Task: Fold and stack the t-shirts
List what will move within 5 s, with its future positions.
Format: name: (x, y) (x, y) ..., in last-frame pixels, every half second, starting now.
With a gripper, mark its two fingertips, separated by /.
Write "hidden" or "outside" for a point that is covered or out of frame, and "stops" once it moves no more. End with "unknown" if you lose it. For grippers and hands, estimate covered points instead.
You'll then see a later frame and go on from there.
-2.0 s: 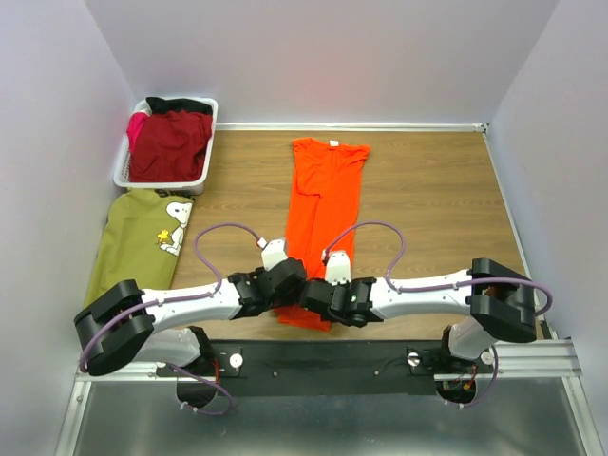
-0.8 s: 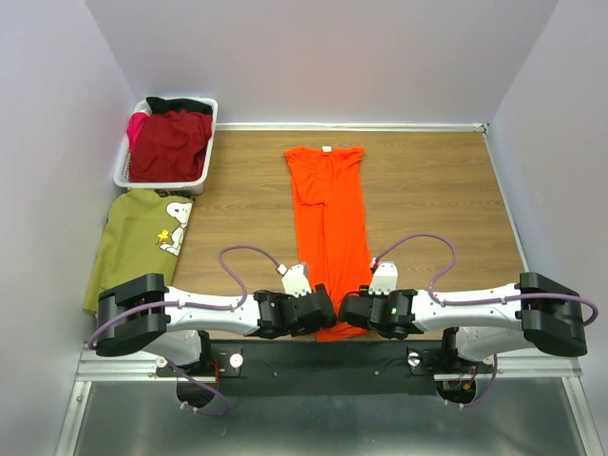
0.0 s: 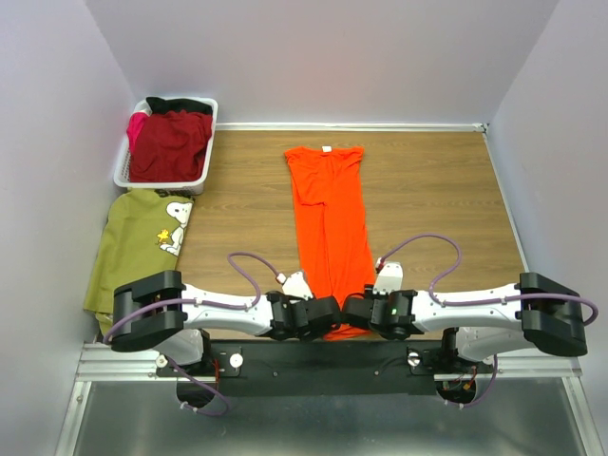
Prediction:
orange t-shirt: (333, 240) (334, 240) (331, 240) (330, 240) (329, 228) (328, 214) (329, 207) (329, 203) (329, 200) stops
robot's left gripper: (320, 333)/(327, 330) (320, 330)/(320, 330) (310, 331)/(310, 331) (305, 329)/(305, 329) (298, 301)/(298, 301) (298, 262)/(298, 262) (300, 227)/(300, 227) (305, 208)/(305, 208) (303, 201)/(303, 201) (273, 192)/(289, 184) (295, 203)/(307, 201)
robot's right gripper: (368, 311)/(382, 312) (376, 312)/(380, 313) (375, 314)/(375, 314) (371, 315)/(371, 315) (368, 292)/(368, 292) (369, 266)/(369, 266) (367, 231)/(367, 231) (367, 209)/(367, 209) (362, 200)/(362, 200) (370, 168)/(384, 170) (361, 200)/(375, 201)

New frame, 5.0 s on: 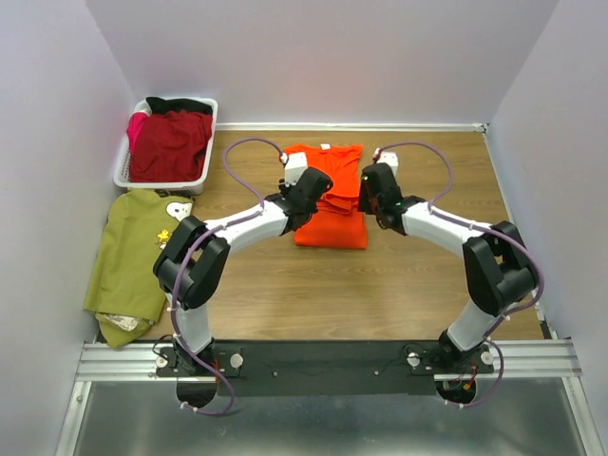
orange t-shirt: (328, 196) (325, 193) (323, 189) (322, 188) (322, 188) (322, 188) (322, 188) (322, 189) (321, 196) (317, 214) (314, 222)
robot's left gripper: (295, 203)/(307, 201) (309, 212)/(316, 211) (304, 192)/(310, 191) (303, 167)/(309, 166) (274, 195)/(290, 192) (280, 222)/(297, 220) (290, 230)/(301, 229) (293, 231)/(298, 230) (292, 238)/(292, 238) (289, 255)/(289, 255) (281, 260)/(281, 260)
robot's right gripper: (361, 200)/(375, 201) (345, 219)/(357, 218) (338, 203)/(349, 203) (341, 180)/(352, 181) (363, 184)/(384, 186) (364, 225)/(385, 226) (352, 221)/(371, 222) (352, 229)/(360, 230) (356, 238)/(356, 238) (358, 252)/(358, 252) (359, 256)/(359, 256)

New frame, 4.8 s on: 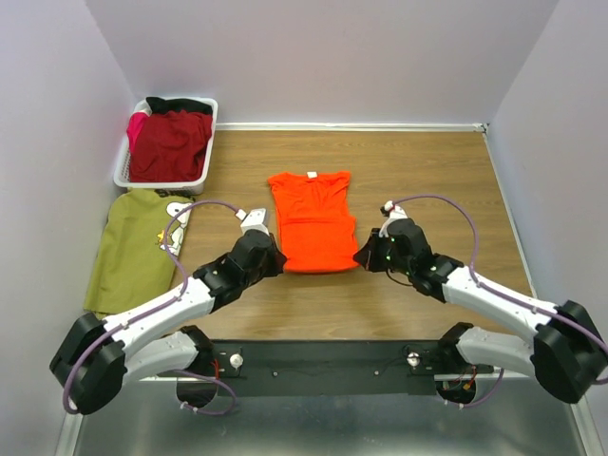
orange t-shirt: (314, 222) (313, 221) (313, 221) (311, 211) (311, 202) (312, 198) (312, 198) (312, 197) (314, 194) stops
robot's left gripper: (285, 257)/(285, 257) (273, 245)/(273, 245) (275, 222)/(275, 222) (267, 195)/(267, 195) (280, 173)/(281, 173) (267, 152)/(284, 148) (275, 169)/(292, 166) (289, 163)/(305, 162) (284, 165)/(299, 163) (279, 161)/(294, 158) (266, 163)/(282, 159)
robot's right gripper: (356, 255)/(356, 255) (359, 238)/(359, 238) (352, 211)/(352, 211) (341, 191)/(341, 191) (347, 184)/(347, 184) (348, 168)/(357, 168) (335, 176)/(344, 176) (331, 179)/(340, 179) (342, 175)/(351, 176) (342, 171)/(359, 173) (344, 186)/(367, 188)

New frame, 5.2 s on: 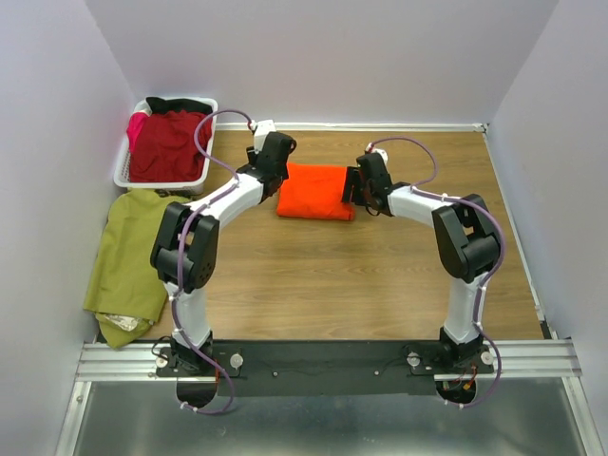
orange t-shirt: (316, 192) (316, 192) (316, 192) (315, 192) (314, 192) (315, 191) (323, 188) (368, 183) (414, 174) (440, 164) (453, 153)
robot's left gripper: (261, 172)/(277, 168) (254, 164)/(270, 159) (253, 165)/(269, 160) (253, 166)/(269, 160) (253, 166)/(269, 161) (252, 166)/(268, 161) (251, 166)/(267, 161) (253, 167)/(268, 162) (256, 167)/(272, 163) (261, 163)/(276, 159) (265, 157)/(280, 153)
robot's right gripper: (344, 195)/(365, 198) (332, 193)/(352, 197) (331, 194)/(342, 197) (340, 195)/(358, 199) (334, 190)/(353, 192) (334, 195)/(348, 197) (342, 196)/(342, 196) (393, 191)/(393, 191) (444, 185)/(444, 185) (474, 166)/(474, 166) (480, 152)/(480, 152)

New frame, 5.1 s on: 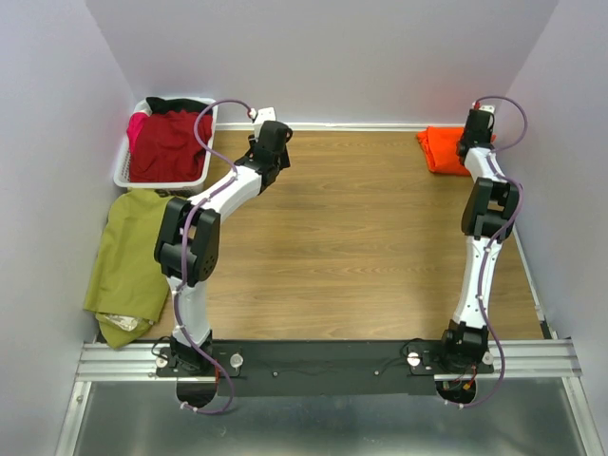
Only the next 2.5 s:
orange t-shirt: (455, 151) (464, 146) stops
robot's left gripper: (266, 158)/(281, 155) (267, 161)/(282, 157) (267, 163)/(284, 160) (266, 164)/(283, 161) (279, 176)/(306, 175) (270, 188)/(303, 186)
robot's right gripper: (482, 151)/(482, 151) (488, 148)/(488, 148) (485, 141)/(507, 145) (498, 106)/(524, 112) (405, 133)/(431, 135) (357, 192)/(382, 190)

